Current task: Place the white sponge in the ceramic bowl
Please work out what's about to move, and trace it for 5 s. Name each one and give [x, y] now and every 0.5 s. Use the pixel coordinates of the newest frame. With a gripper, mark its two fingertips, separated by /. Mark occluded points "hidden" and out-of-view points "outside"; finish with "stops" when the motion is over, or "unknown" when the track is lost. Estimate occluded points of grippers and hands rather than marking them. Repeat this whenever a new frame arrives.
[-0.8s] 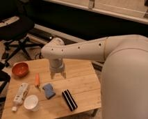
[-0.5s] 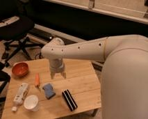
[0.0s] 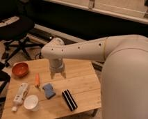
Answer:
robot's right gripper: [52, 78]/[66, 76] [52, 78]/[66, 76] [52, 78]/[66, 76] [52, 78]/[66, 76] [52, 78]/[66, 76] [43, 82]/[57, 76] [37, 88]/[50, 81] [36, 89]/[49, 82] [41, 90]/[53, 83] [42, 91]/[54, 85] [42, 92]/[54, 86]

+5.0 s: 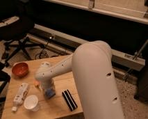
blue sponge: [49, 91] [49, 91] [48, 91] [43, 85] [31, 78] [20, 72] [15, 67] [17, 66] [18, 65] [19, 65] [18, 69]
robot's right gripper: [42, 92]/[54, 86] [41, 93]/[53, 87] [43, 91]/[49, 88] [41, 83]/[42, 83] [30, 74]/[31, 73] [19, 70]/[20, 70] [14, 66]/[15, 65] [18, 63]/[19, 62] [13, 68]/[23, 63] [9, 62]/[26, 58] [8, 71]/[25, 66]

